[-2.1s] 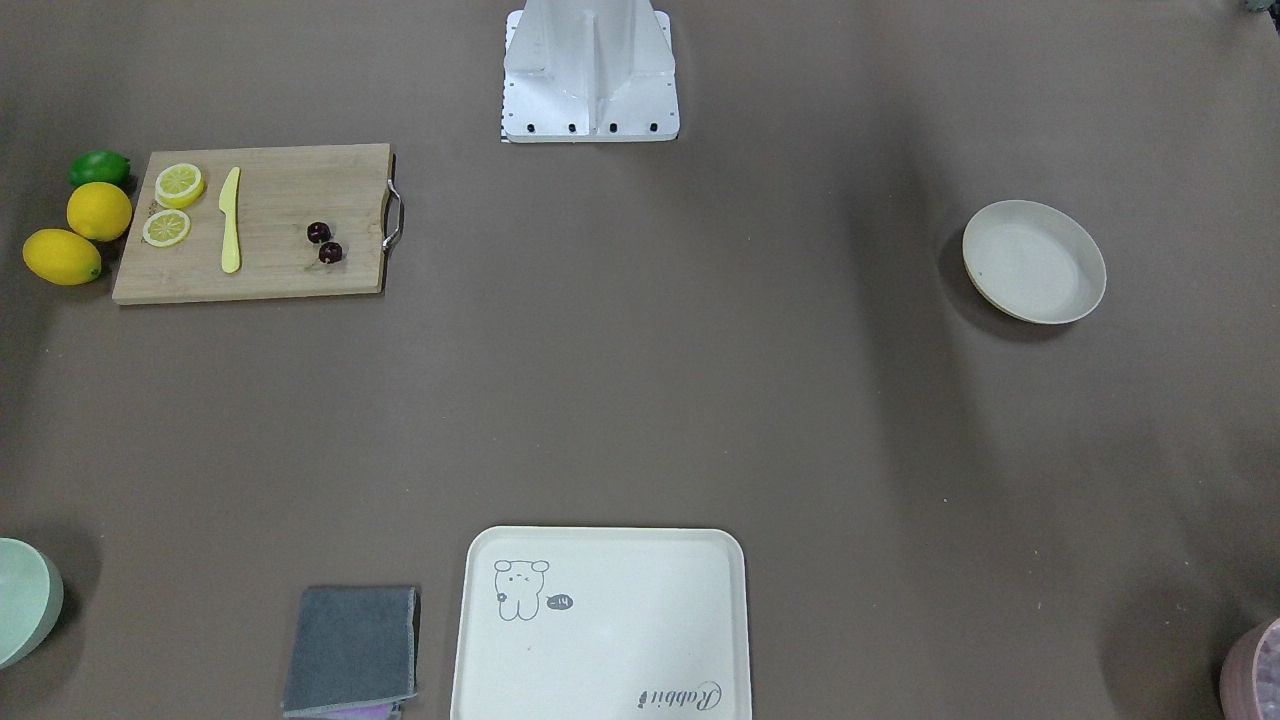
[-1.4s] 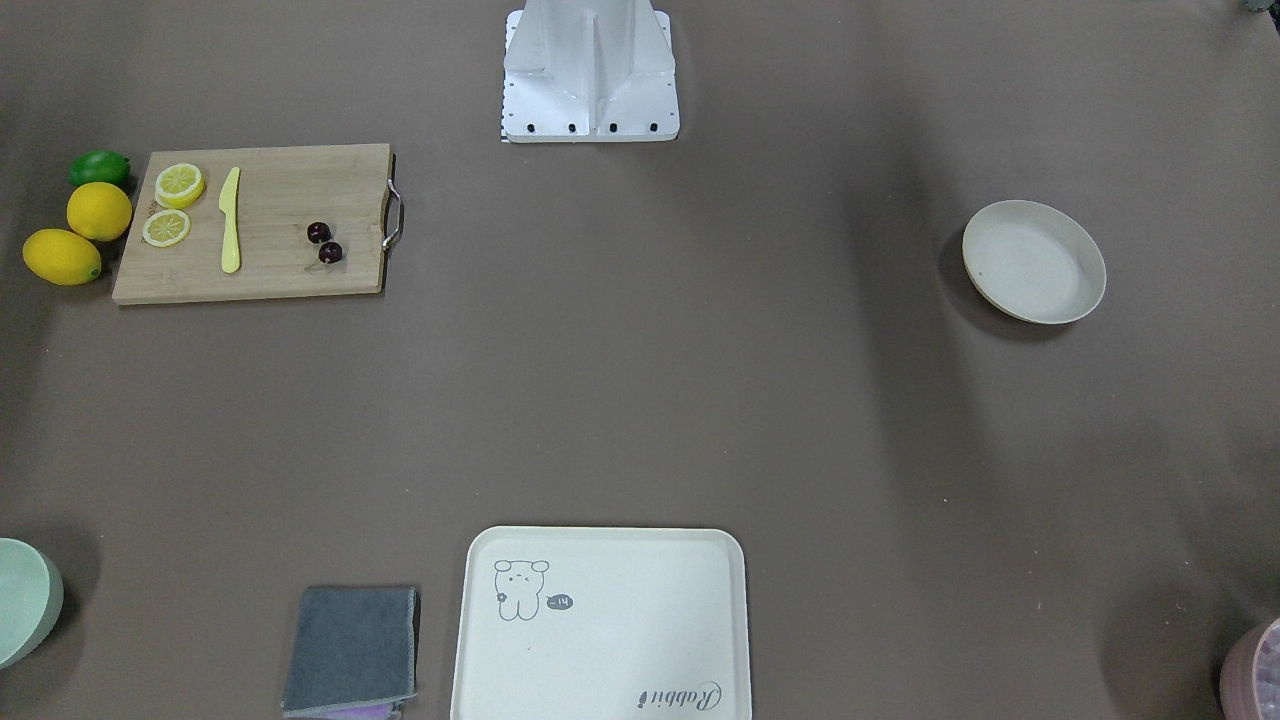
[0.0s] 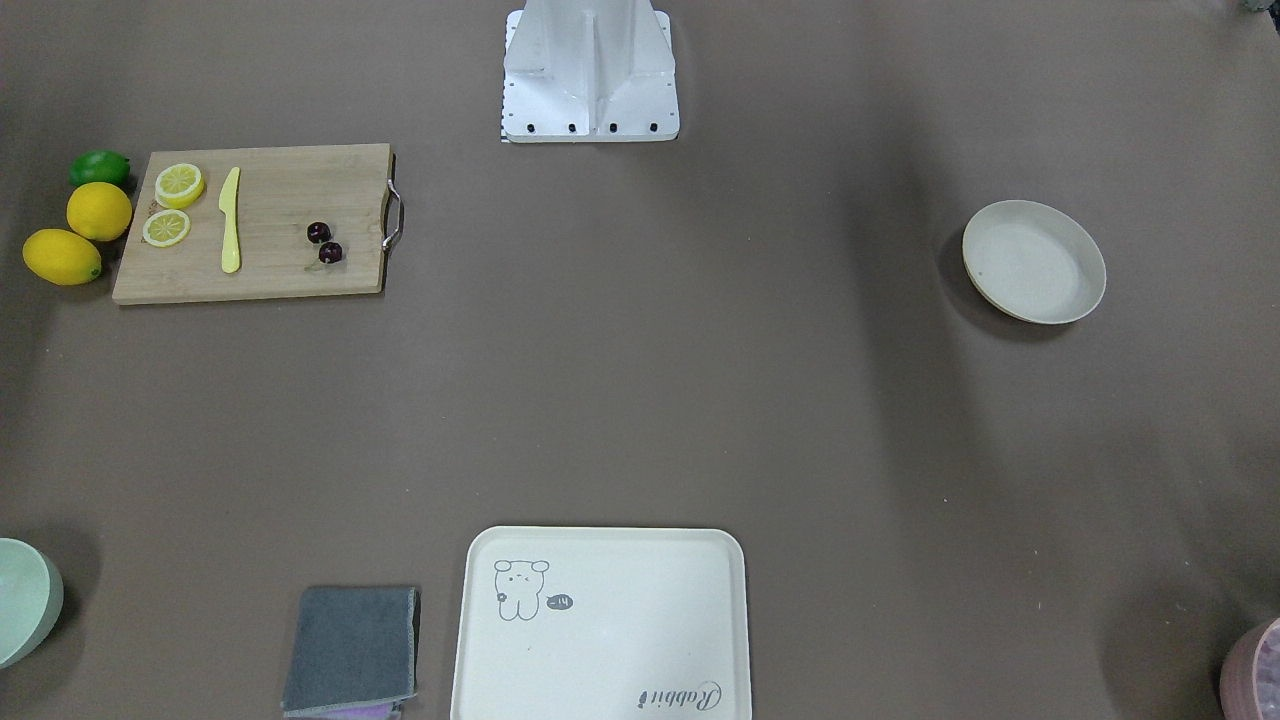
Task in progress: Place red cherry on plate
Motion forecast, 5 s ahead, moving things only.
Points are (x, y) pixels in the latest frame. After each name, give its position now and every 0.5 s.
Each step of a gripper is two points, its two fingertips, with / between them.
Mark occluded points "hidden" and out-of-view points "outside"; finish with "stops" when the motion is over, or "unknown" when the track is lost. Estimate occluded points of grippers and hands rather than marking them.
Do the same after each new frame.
robot's left gripper: outside outside outside outside outside outside outside (1257, 261)/(1199, 242) (1159, 274)/(1110, 256) (1139, 274)/(1094, 259) (1120, 274)/(1084, 261)

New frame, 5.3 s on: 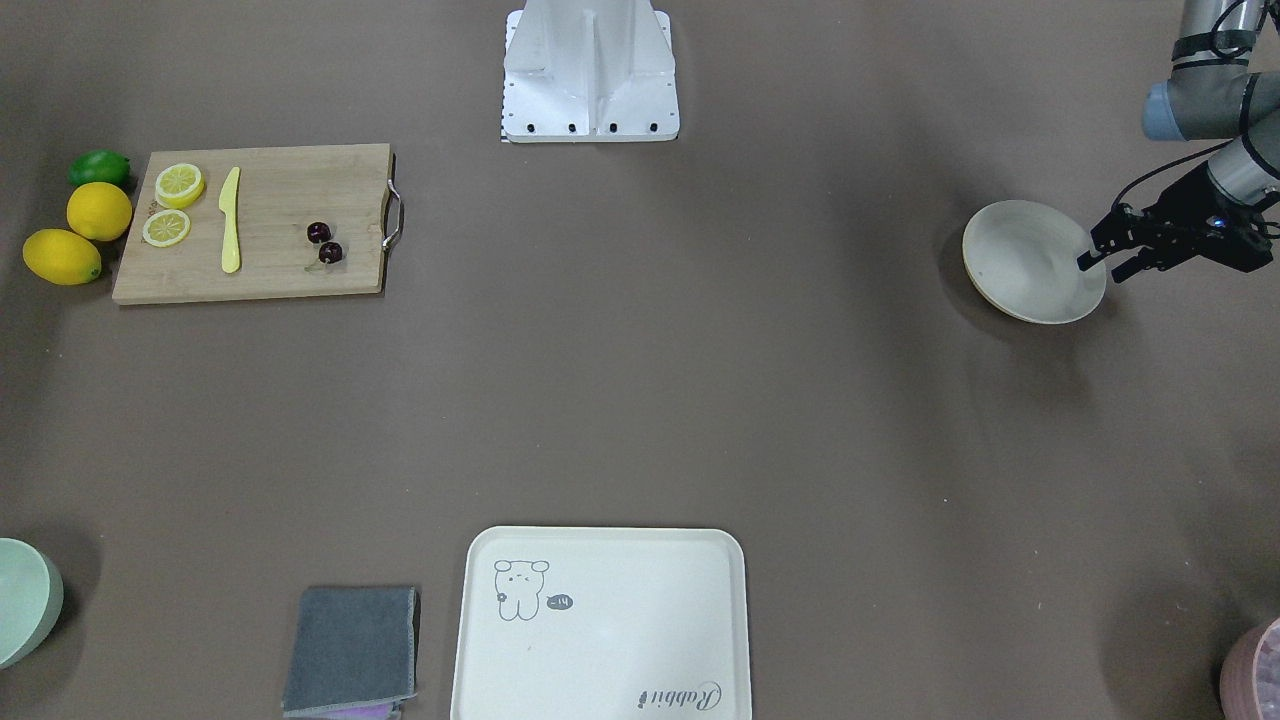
round cream plate: (1034, 262) (1030, 264) (1023, 280) (1015, 299) (836, 324) (714, 331) (654, 321) (594, 312) stops
robot's left gripper: (1112, 278)/(1078, 266) (1091, 278)/(1087, 277) (1092, 280)/(1090, 279) (1090, 306)/(1088, 305) (921, 329)/(920, 328) (731, 326)/(729, 326) (671, 305)/(668, 305) (688, 314)/(659, 312) (763, 352)/(699, 342) (789, 365)/(721, 356) (790, 365)/(722, 357)
robot's right gripper: outside outside outside outside outside outside outside outside (71, 224)/outside (245, 230)/(175, 254) (339, 240)/(273, 257)

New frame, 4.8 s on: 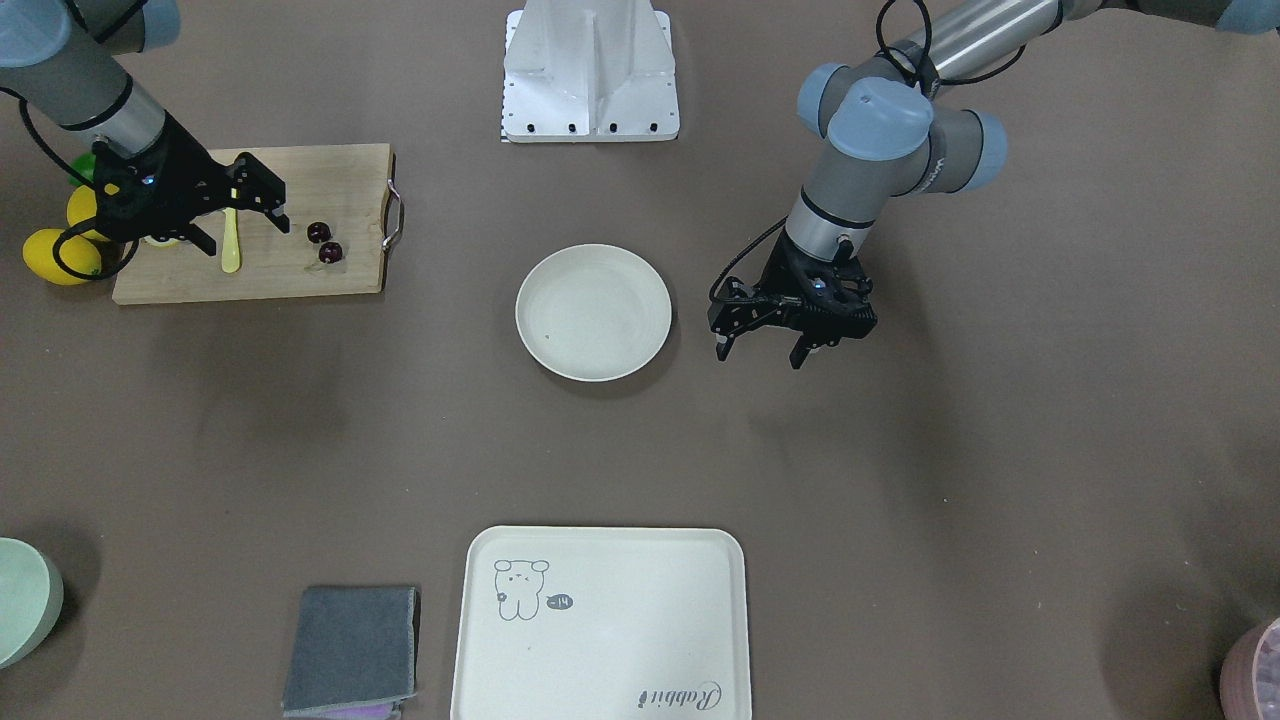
pair of dark red cherries: (324, 244) (324, 244) (324, 244) (324, 244) (324, 244) (345, 234) (462, 266) (580, 298) (589, 302) stops
robot's left gripper: (790, 366)/(722, 357) (789, 364)/(721, 355) (788, 363)/(720, 354) (787, 362)/(719, 353) (785, 362)/(717, 352) (787, 362)/(718, 353) (797, 367)/(729, 358) (806, 371)/(738, 364) (808, 372)/(739, 364) (821, 381)/(753, 375) (885, 389)/(815, 377)
robot's right gripper: (303, 231)/(236, 250) (355, 248)/(292, 264) (358, 250)/(302, 264) (348, 255)/(312, 264) (341, 259)/(323, 263) (386, 246)/(366, 249) (516, 266)/(497, 269) (594, 311)/(575, 314) (607, 314)/(588, 317) (607, 304)/(545, 309) (406, 328)/(318, 335)

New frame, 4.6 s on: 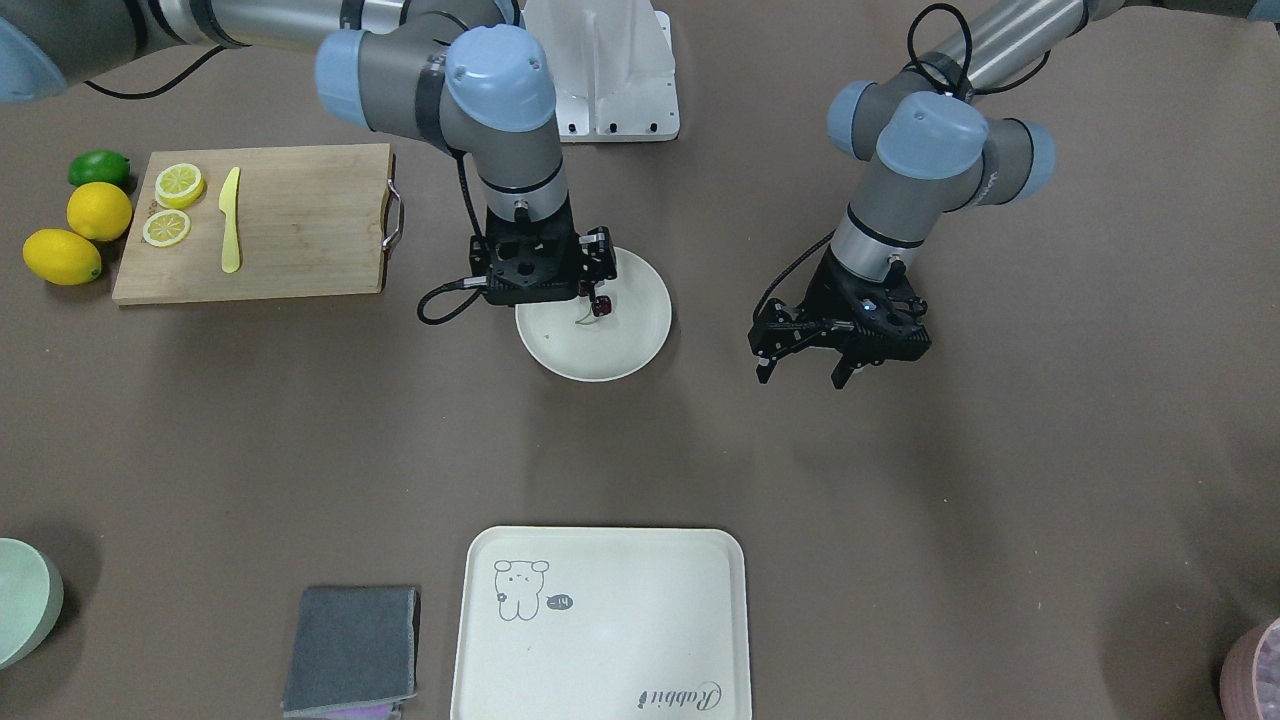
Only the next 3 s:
robot's left gripper: (830, 384)/(761, 379) (907, 391)/(836, 377) (1094, 401)/(1015, 381) outside/(1248, 327) outside outside outside
robot's right gripper: (592, 304)/(521, 308) (326, 335)/(234, 344) outside outside outside stops

